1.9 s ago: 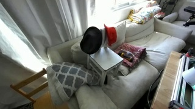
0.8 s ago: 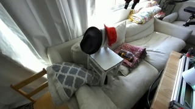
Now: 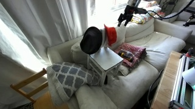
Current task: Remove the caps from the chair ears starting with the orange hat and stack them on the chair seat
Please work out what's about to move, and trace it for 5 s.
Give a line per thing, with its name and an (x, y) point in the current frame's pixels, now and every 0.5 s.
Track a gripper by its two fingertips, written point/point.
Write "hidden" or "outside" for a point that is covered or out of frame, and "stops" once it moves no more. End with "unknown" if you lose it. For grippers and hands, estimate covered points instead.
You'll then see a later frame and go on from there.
orange-red sequined hat: (111, 35) (111, 35) (111, 35) (111, 35) (110, 35) (111, 33) (120, 32) (126, 34) (127, 36) (124, 38) (118, 46)
gripper: (125, 26)/(119, 27) (122, 26)/(117, 26) (120, 28)/(115, 28) (117, 31)/(114, 31) (115, 33)/(114, 33) (114, 30)/(114, 30) (122, 26)/(122, 26) (128, 28)/(128, 28) (129, 28)/(129, 28) (125, 30)/(125, 30) (116, 39)/(116, 39)

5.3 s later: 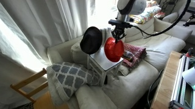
orange-red sequined hat: (114, 50) (111, 54) (107, 58) stops
gripper: (117, 43)/(116, 43) (113, 49)/(112, 49) (108, 50)/(108, 50) (107, 50)/(105, 49) (110, 44)/(105, 41) (112, 36)/(104, 32) (105, 35)/(95, 31) (101, 39)/(90, 37) (99, 40)/(89, 39) (94, 40)/(87, 40) (90, 40)/(89, 40)

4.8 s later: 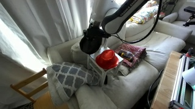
black fedora hat: (91, 41) (91, 43) (88, 42) (90, 41) (97, 37) (107, 44) (110, 48) (109, 51) (108, 53) (108, 54) (107, 55)
gripper: (91, 40)/(88, 40) (90, 41)/(90, 41) (88, 36)/(87, 35) (92, 32)/(91, 32) (101, 26)/(100, 25) (113, 31)/(112, 31) (116, 42)/(115, 41) (113, 44)/(112, 43) (113, 45)/(112, 45) (113, 47)/(112, 47) (113, 49)/(112, 48)

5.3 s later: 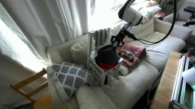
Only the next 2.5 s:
gripper: (115, 50)/(111, 48) (116, 46)/(108, 43) (119, 36)/(110, 35) (125, 19)/(116, 18) (132, 8)/(122, 7) (133, 4)/(123, 3)

